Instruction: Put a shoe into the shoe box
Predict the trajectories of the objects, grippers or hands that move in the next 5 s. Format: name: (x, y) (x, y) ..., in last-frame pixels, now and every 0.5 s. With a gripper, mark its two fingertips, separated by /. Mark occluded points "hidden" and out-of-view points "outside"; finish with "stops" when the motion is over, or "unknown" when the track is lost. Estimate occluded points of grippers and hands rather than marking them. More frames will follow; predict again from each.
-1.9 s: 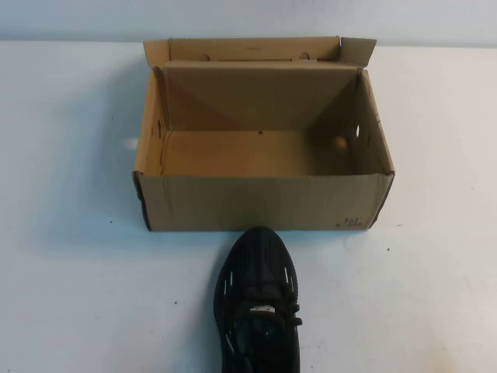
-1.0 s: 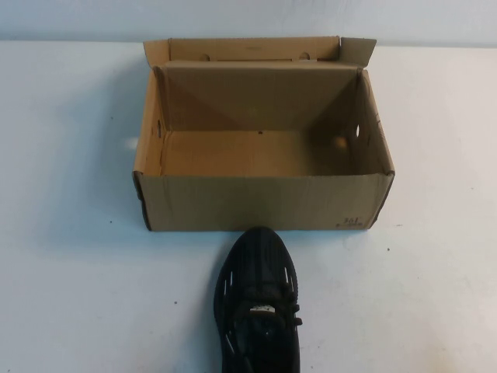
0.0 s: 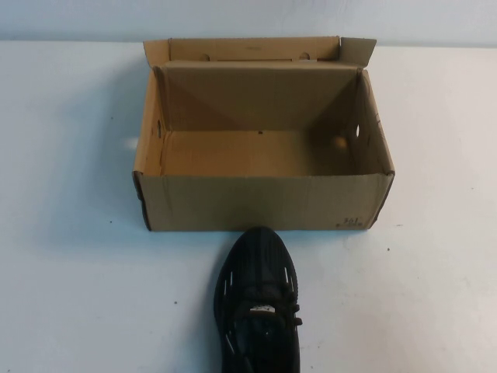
black sneaker: (258, 312) (258, 312) (258, 312) (258, 312) (258, 312) (258, 312) (258, 312) (258, 312) (258, 314) (225, 322) (169, 256)
robot's left gripper: outside outside outside outside outside outside outside outside outside outside (19, 250)/(77, 300)
robot's right gripper: outside outside outside outside outside (367, 266)/(370, 260) (286, 343)/(292, 305) (263, 336)/(268, 301) (261, 323)/(266, 300) (237, 288)/(238, 285) (189, 195)/(190, 193)

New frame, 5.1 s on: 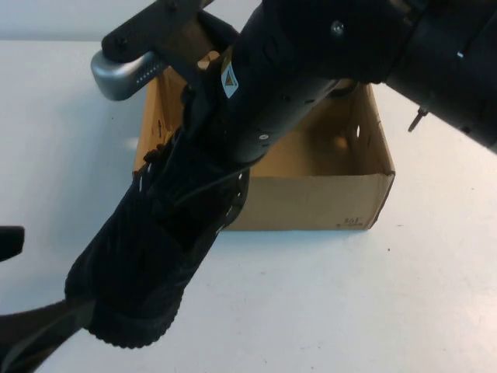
black sneaker: (157, 239) (141, 225) (124, 212) (123, 216) (134, 217) (142, 219) (141, 222) (141, 208) (157, 212) (165, 235) (169, 260)
robot's left gripper: (32, 246)/(88, 305) (44, 240)/(97, 314) (49, 201)/(102, 267) (66, 194)/(115, 256) (90, 192)/(135, 246) (117, 214)/(122, 220) (120, 220)/(124, 226) (119, 194)/(124, 201) (128, 182)/(133, 189) (148, 247)/(151, 257) (149, 242)/(151, 251)
robot's right gripper: (194, 179)/(196, 177) (188, 180)/(190, 179) (165, 154)/(167, 153) (165, 164)/(167, 163) (164, 165)/(166, 164) (166, 167)/(168, 166) (124, 186)/(158, 160) (111, 91)/(138, 44) (205, 33)/outside (308, 235)/(318, 179) (279, 260)/(287, 184)

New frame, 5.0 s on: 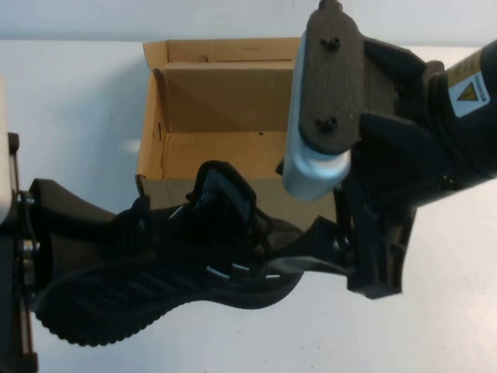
black sneaker: (169, 260) (193, 246) (196, 260) (208, 261) (243, 235) (271, 150) (252, 106) (262, 118) (256, 132) (252, 135) (255, 140)
brown cardboard shoe box: (265, 139) (265, 139) (265, 139) (265, 139) (265, 139) (265, 140) (266, 144) (266, 147) (272, 144) (275, 138) (278, 139)
robot's left gripper: (149, 242)/(151, 251) (179, 219)/(180, 228) (180, 223)/(182, 233) (177, 200)/(187, 241) (135, 71)/(183, 125) (128, 71)/(135, 77) (120, 185)/(120, 185) (122, 204)/(122, 204) (122, 205)/(122, 205) (124, 210)/(124, 210) (125, 213)/(125, 213)
robot's right gripper: (279, 260)/(287, 184) (257, 268)/(265, 188) (263, 245)/(264, 236) (258, 250)/(259, 246) (291, 221)/(292, 217) (312, 120)/(314, 117) (271, 76)/(272, 74) (276, 98)/(277, 96) (268, 114)/(269, 111) (263, 117)/(264, 114) (263, 109)/(276, 90)

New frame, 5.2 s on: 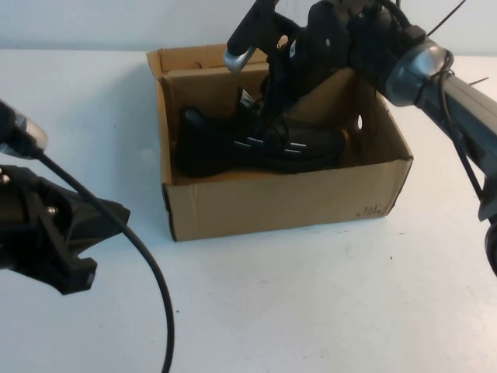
black sneaker: (256, 141) (256, 141) (256, 141) (256, 141) (255, 139) (255, 144) (255, 153) (254, 151) stops
brown cardboard shoe box: (280, 139) (280, 139) (280, 139) (279, 139) (278, 136) (276, 140) (272, 149) (271, 147) stops
robot's left gripper: (124, 209)/(124, 209) (174, 135)/(174, 136) (240, 147)/(240, 147) (230, 150)/(230, 150) (226, 149)/(226, 149) (226, 147)/(226, 147) (229, 172)/(229, 172) (227, 183)/(228, 183) (227, 183)/(227, 183) (221, 100)/(221, 100) (153, 192)/(153, 192)
robot's right gripper: (271, 98)/(281, 84) (285, 131)/(285, 131) (293, 140)/(293, 140) (309, 148)/(309, 148) (316, 138)/(316, 138) (305, 193)/(305, 193) (292, 175)/(292, 175) (284, 167)/(284, 167) (283, 163)/(283, 163) (291, 69)/(291, 69) (367, 4)/(367, 4)

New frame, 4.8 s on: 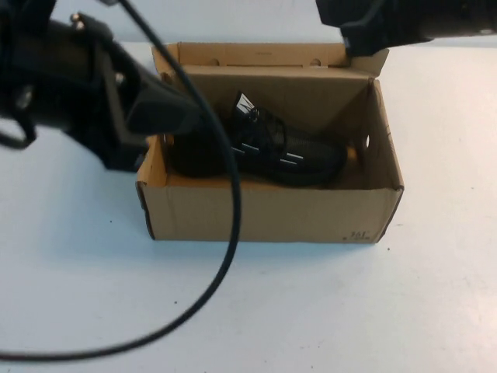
robot's left gripper: (198, 116)/(198, 116) (74, 309)/(74, 309) outside outside outside outside outside outside stops
robot's right gripper: (324, 17)/(324, 17) (480, 102)/(480, 102) outside outside outside outside outside outside outside outside outside

